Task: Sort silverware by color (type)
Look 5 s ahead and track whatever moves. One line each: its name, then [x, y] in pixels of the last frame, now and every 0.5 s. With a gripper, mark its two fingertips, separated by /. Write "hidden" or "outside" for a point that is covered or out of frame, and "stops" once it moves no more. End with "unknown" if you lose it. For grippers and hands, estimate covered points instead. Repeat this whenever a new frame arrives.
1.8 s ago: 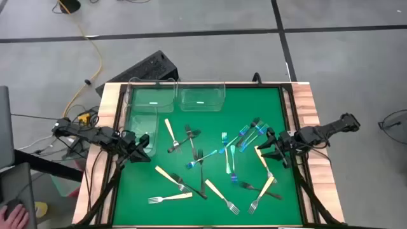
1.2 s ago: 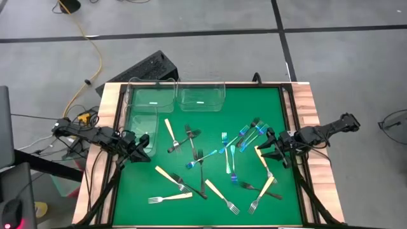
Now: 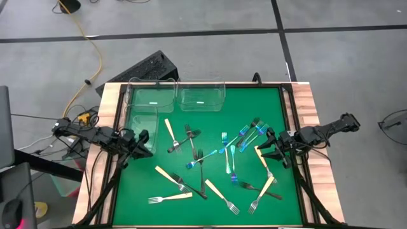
robot's left gripper: [153, 154]/[153, 154] [153, 122]/[153, 122] [151, 118]/[151, 118] [151, 117]/[151, 117] [145, 110]/[144, 110] [133, 102]/[129, 104] [155, 106]/[154, 114] [164, 106]/[167, 116] [148, 96]/[152, 106] [145, 96]/[149, 106] [145, 97]/[149, 107]
robot's right gripper: [260, 155]/[257, 148] [258, 150]/[256, 143] [259, 148]/[256, 143] [258, 144]/[255, 138] [263, 133]/[261, 128] [283, 110]/[281, 102] [269, 115]/[271, 105] [242, 128]/[245, 118] [211, 130]/[214, 120] [186, 137]/[186, 127] [183, 145]/[181, 136]

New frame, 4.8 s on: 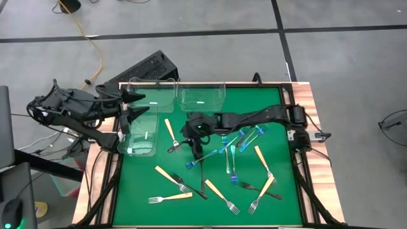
black fork: [184, 141] [184, 141] [184, 141] [185, 141] [189, 142] [193, 140] [189, 133] [165, 125] [153, 122] [144, 125] [140, 128]
robot's right gripper: [181, 143]/[180, 133] [185, 143]/[183, 134] [186, 142]/[184, 133] [189, 146]/[187, 137] [195, 142]/[194, 139] [195, 140]/[195, 139] [190, 134]/[190, 133] [166, 131]/[166, 130] [154, 121]/[154, 120] [138, 122]/[138, 122] [139, 129]/[139, 128]

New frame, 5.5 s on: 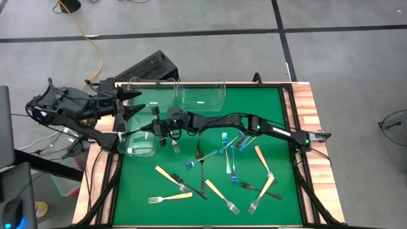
black fork: [140, 130] [143, 132] [146, 134] [149, 136] stops
robot's left gripper: [141, 94]/[144, 104] [140, 93]/[144, 103] [139, 94]/[144, 104] [139, 94]/[144, 104] [139, 94]/[144, 104] [138, 93]/[142, 104] [139, 99]/[141, 110] stops
robot's right gripper: [141, 130]/[140, 129] [143, 130]/[142, 129] [144, 131]/[143, 128] [144, 132]/[143, 128] [145, 111]/[145, 104] [203, 111]/[206, 106] [230, 153]/[234, 149] [228, 171]/[237, 166] [222, 157]/[231, 153] [221, 156]/[229, 152] [221, 155]/[228, 151]

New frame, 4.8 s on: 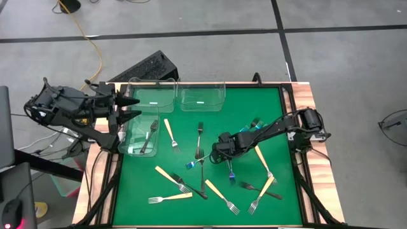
iridescent fork: [226, 153] [225, 153] [224, 153] [224, 153] [222, 153] [215, 151] [203, 145] [187, 130] [181, 113] [176, 96] [170, 87]
robot's left gripper: [139, 102]/[141, 111] [139, 102]/[141, 111] [139, 102]/[141, 112] [139, 102]/[141, 112] [139, 101]/[141, 111] [139, 102]/[141, 111] [139, 102]/[141, 111] [139, 100]/[141, 110] [138, 97]/[141, 108] [133, 89]/[136, 99] [131, 86]/[135, 94]
robot's right gripper: [222, 155]/[230, 151] [221, 154]/[229, 149] [220, 155]/[227, 150] [224, 155]/[227, 153] [224, 154]/[224, 154] [215, 153]/[215, 153] [203, 148]/[203, 148] [184, 129]/[184, 129] [179, 104]/[179, 104] [178, 84]/[178, 84] [161, 81]/[161, 81]

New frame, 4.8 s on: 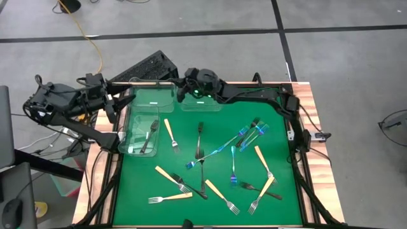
iridescent fork: [173, 86] [166, 89] [162, 91] [162, 93] [163, 97] [164, 98] [165, 99] [165, 99] [162, 100] [156, 103] [153, 104]
robot's right gripper: [170, 80]/[170, 80] [158, 84]/[158, 84] [161, 91]/[161, 91] [162, 92]/[162, 92] [162, 97]/[162, 97] [163, 98]/[163, 98] [165, 100]/[165, 100] [165, 100]/[165, 99] [165, 101]/[165, 99] [161, 96]/[163, 94] [178, 75]/[180, 73]

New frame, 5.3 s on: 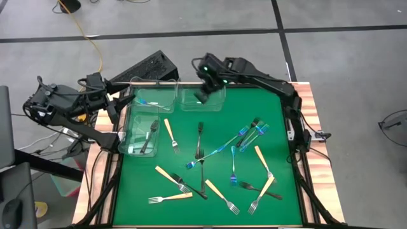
wooden-handled fork: [265, 163] [265, 163] [265, 163] [265, 163] [265, 163] [266, 163] [265, 163] [254, 152] [238, 125] [223, 91] [203, 81]
wooden-handled fork: [261, 194] [261, 194] [261, 194] [261, 194] [261, 194] [261, 194] [259, 193] [255, 191] [251, 190] stops
robot's left gripper: [130, 86]/[135, 95] [132, 90]/[136, 100] [129, 88]/[133, 97] [129, 87]/[132, 97] [129, 87]/[132, 97] [128, 86]/[132, 95] [126, 82]/[131, 91] [126, 83]/[131, 92] [126, 82]/[131, 91] [124, 80]/[130, 89] [121, 76]/[128, 84]
robot's right gripper: [203, 94]/[205, 92] [230, 124]/[232, 121] [261, 150]/[267, 147] [259, 157]/[269, 154] [258, 162]/[267, 157] [263, 163]/[268, 160] [263, 161]/[265, 160] [250, 153]/[251, 152] [232, 120]/[234, 119] [217, 84]/[218, 83] [193, 77]/[194, 76]

